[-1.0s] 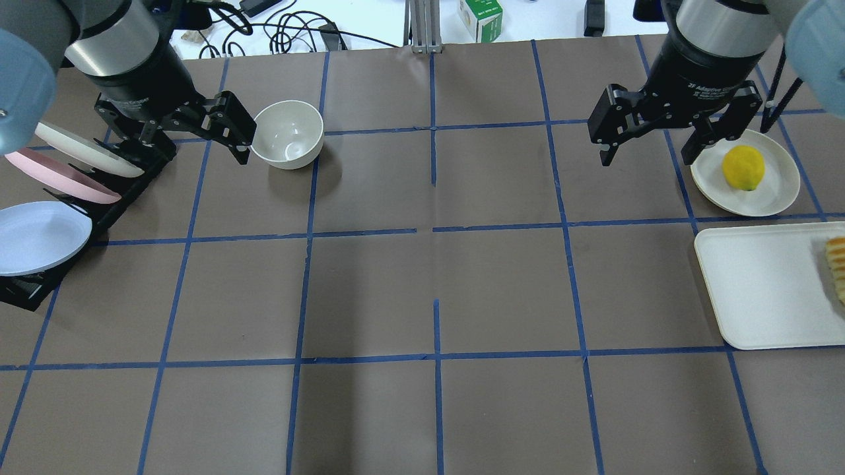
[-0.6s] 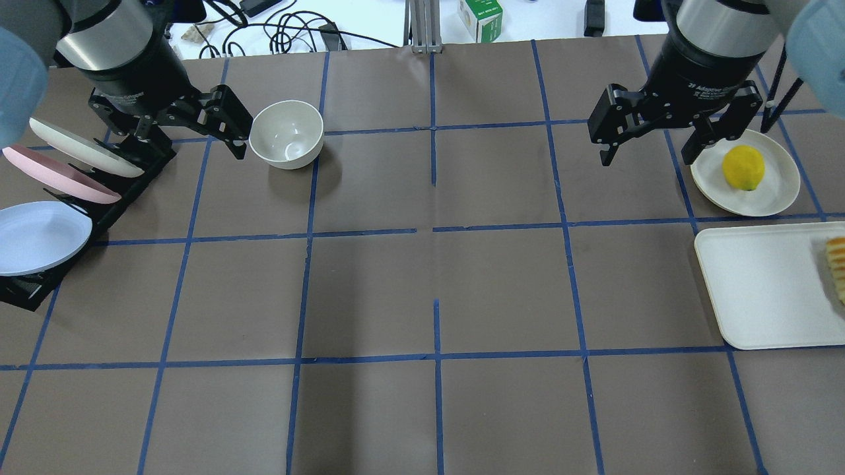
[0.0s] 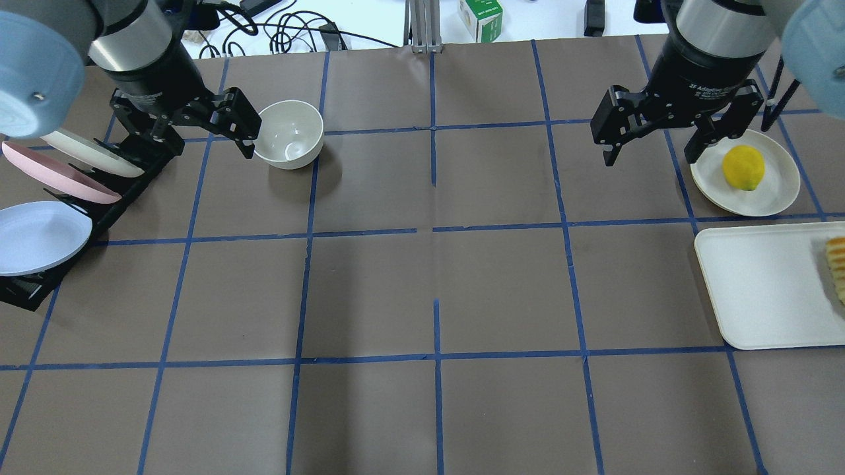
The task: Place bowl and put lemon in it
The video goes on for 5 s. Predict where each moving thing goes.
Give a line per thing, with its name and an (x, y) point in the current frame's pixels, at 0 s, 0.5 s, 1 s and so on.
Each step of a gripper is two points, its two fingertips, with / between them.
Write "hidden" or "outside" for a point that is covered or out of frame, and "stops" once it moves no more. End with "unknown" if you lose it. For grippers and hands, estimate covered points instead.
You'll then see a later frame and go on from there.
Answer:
white bowl: (288, 135) (288, 135) (288, 135) (288, 135) (289, 135) (292, 135) (298, 132) (332, 143) (407, 175) (444, 197) (439, 207)
yellow lemon: (743, 168) (743, 168) (743, 168) (743, 168) (743, 168) (743, 168) (752, 163) (751, 156) (730, 146) (709, 140) (685, 140)
robot's left gripper: (185, 151)/(249, 153) (201, 147)/(251, 144) (218, 131)/(261, 127) (236, 141)/(276, 140) (251, 148)/(272, 147) (264, 144)/(264, 144) (266, 139)/(266, 139) (303, 141)/(303, 141) (397, 175)/(397, 175) (408, 203)/(408, 203) (401, 217)/(401, 217)
robot's right gripper: (609, 162)/(683, 160) (645, 150)/(716, 150) (718, 142)/(781, 140) (739, 150)/(794, 144) (732, 153)/(782, 146) (722, 164)/(770, 158) (730, 171)/(762, 169) (738, 152)/(773, 150) (707, 142)/(744, 142) (687, 142)/(724, 142) (653, 141)/(690, 143)

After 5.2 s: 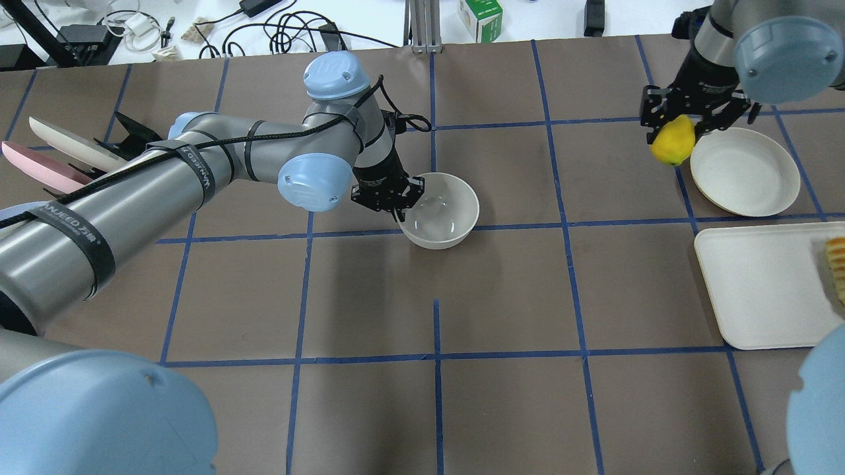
yellow lemon: (673, 140) (586, 143) (525, 156) (452, 187) (436, 202) (435, 212) (437, 222) stops
robot's left gripper: (397, 213)/(401, 212) (348, 194)/(390, 188) (257, 185)/(313, 186) (205, 169)/(267, 173) (192, 168)/(256, 172) (192, 168)/(258, 168) (192, 170)/(258, 170) (183, 165)/(248, 167) (174, 160)/(240, 162) stops
robot's right gripper: (620, 141)/(656, 144) (562, 145)/(598, 148) (493, 162)/(527, 167) (431, 186)/(464, 190) (420, 201)/(451, 204) (421, 210)/(451, 213) (421, 219)/(455, 223) (419, 206)/(466, 211) (440, 175)/(492, 182) (529, 153)/(585, 161) (625, 150)/(696, 161)

